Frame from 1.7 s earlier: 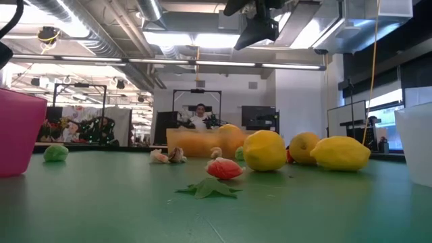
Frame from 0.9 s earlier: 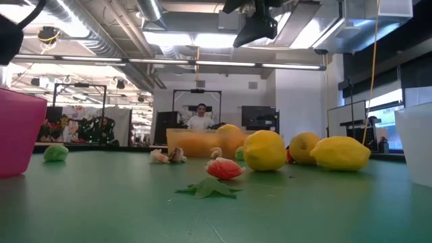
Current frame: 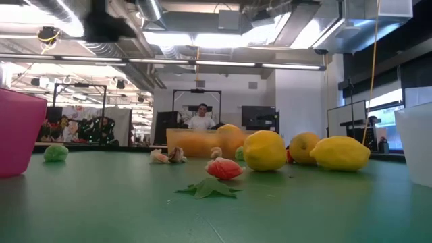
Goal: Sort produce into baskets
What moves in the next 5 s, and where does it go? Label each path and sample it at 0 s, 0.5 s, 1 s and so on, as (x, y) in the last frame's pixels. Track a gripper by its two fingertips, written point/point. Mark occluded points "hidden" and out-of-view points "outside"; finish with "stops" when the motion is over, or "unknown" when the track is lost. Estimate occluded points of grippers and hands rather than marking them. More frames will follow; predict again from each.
yellow lemon: (265, 151) (265, 151) (265, 151) (265, 151) (265, 151) (261, 151) (253, 133) (241, 108) (215, 100) (209, 108) (207, 128)
robot's left gripper: (139, 39)/outside (211, 70)/(222, 25) (239, 111)/(268, 87) (245, 125)/(284, 103) (243, 162)/(288, 149) (246, 168)/(277, 161) (250, 165)/(273, 158) (236, 115)/(253, 108) (209, 109)/(222, 105) (206, 110)/(218, 107) (201, 112)/(220, 108)
robot's right gripper: outside/(296, 3) outside outside outside outside outside outside outside outside stops

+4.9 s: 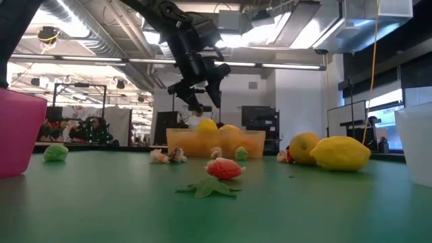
round orange: (306, 148) (306, 148) (306, 148) (306, 148) (306, 148) (306, 148) (311, 148) (307, 150) (298, 136) (265, 106) (223, 98)
robot's left gripper: (202, 112)/(219, 108) (226, 104)/(244, 94) (257, 80)/(282, 59) (263, 110)/(290, 93) (297, 121)/(328, 106) (291, 140)/(324, 128) (296, 152)/(329, 139) (294, 160)/(318, 152) (288, 157)/(304, 152) (254, 101)/(267, 96) (209, 107)/(219, 105)

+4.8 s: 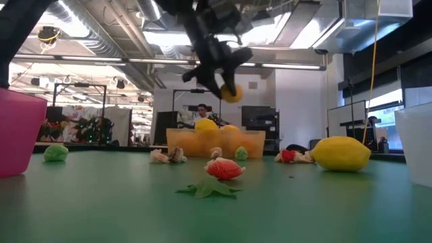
round orange: (232, 92) (210, 107) (200, 121) (200, 126) stops
yellow lemon: (340, 153) (340, 153) (340, 153) (340, 153) (340, 153) (339, 153) (335, 153) (331, 153) (299, 130) (259, 101) (242, 99)
robot's left gripper: (223, 98)/(234, 95) (191, 115)/(201, 113) (189, 117)/(204, 115) (197, 107)/(212, 103) (249, 72)/(257, 59) (328, 88)/(341, 76) (343, 148)/(360, 144) (331, 165)/(349, 160) (320, 124)/(335, 113) (263, 83)/(274, 74) (228, 106)/(238, 102)

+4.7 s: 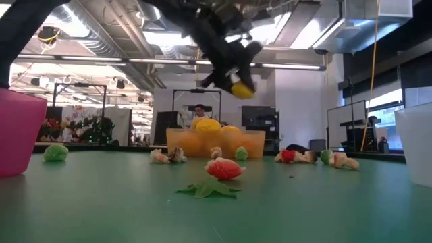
yellow lemon: (244, 90) (241, 105) (237, 119) (234, 126) stops
robot's left gripper: (243, 97)/(255, 92) (233, 105)/(243, 100) (235, 104)/(248, 98) (236, 66)/(247, 52) (207, 71)/(226, 55) (187, 83)/(208, 63) (112, 87)/(120, 84) (54, 101)/(69, 98) (50, 135)/(68, 138) (42, 151)/(61, 155) (46, 156)/(57, 157)

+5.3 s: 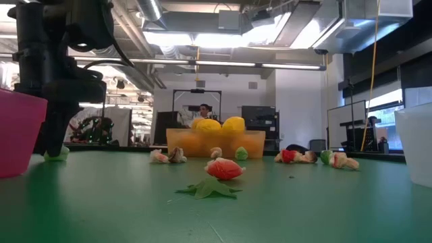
green brussels sprout: (57, 153) (72, 145) (168, 69) hidden hidden (420, 14) hidden hidden hidden hidden hidden
robot's left gripper: (49, 156)/(55, 157) (66, 150)/(70, 149) (152, 88)/(156, 85) outside outside (408, 15)/(415, 6) outside outside outside (284, 88)/(297, 78) (248, 127)/(259, 123)

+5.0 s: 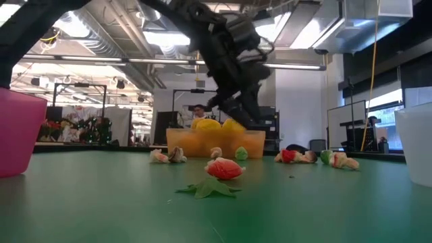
green brussels sprout: (241, 153) (241, 153) (241, 154) (239, 154) (241, 147) (296, 54) hidden hidden hidden hidden hidden
robot's left gripper: (248, 127)/(259, 123) (235, 154)/(246, 154) (238, 156)/(249, 156) (238, 157)/(243, 157) (241, 155)/(244, 154) (295, 61)/(297, 57) outside outside outside (385, 32)/outside (248, 96)/(262, 93)

